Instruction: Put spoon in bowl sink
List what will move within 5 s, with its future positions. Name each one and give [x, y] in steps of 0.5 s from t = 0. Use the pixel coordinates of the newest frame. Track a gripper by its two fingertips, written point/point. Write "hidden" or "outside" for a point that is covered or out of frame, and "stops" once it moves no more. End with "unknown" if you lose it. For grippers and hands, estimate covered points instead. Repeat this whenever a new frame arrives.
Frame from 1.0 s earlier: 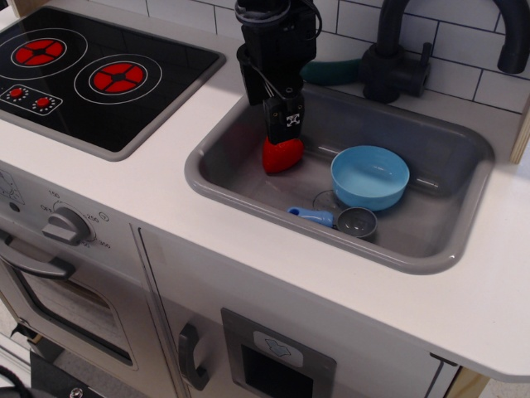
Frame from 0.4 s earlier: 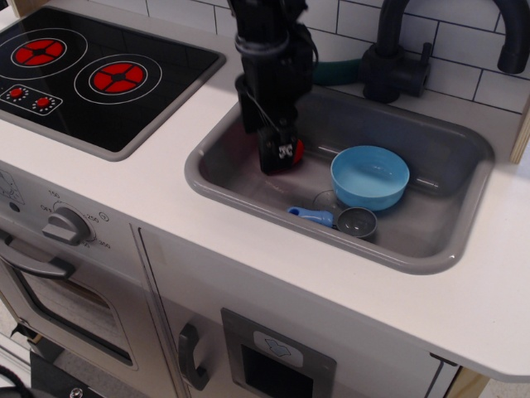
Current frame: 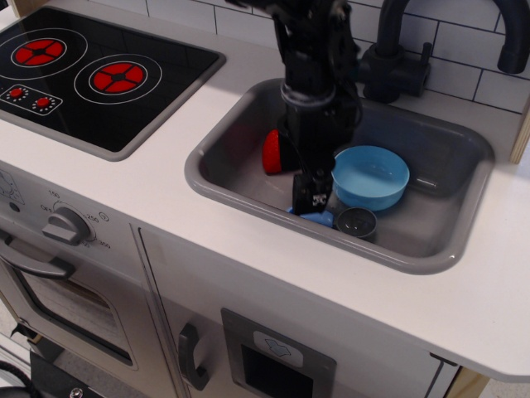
gray spoon with blue handle: [335, 221] [335, 221] [335, 221] [341, 218] [349, 221] [345, 213] [342, 188] [339, 163] [359, 145] [356, 170] [355, 175]
black robot gripper: [308, 212]/[287, 170] [310, 223]/[288, 188] [310, 226]/[287, 198] [308, 223]/[296, 207] [312, 224]/[308, 207] [305, 217]/[301, 201] [307, 198]/[297, 181] [309, 180]/[293, 161] [330, 163]/[311, 145] [331, 168]/[302, 138] [331, 150]/[300, 115]

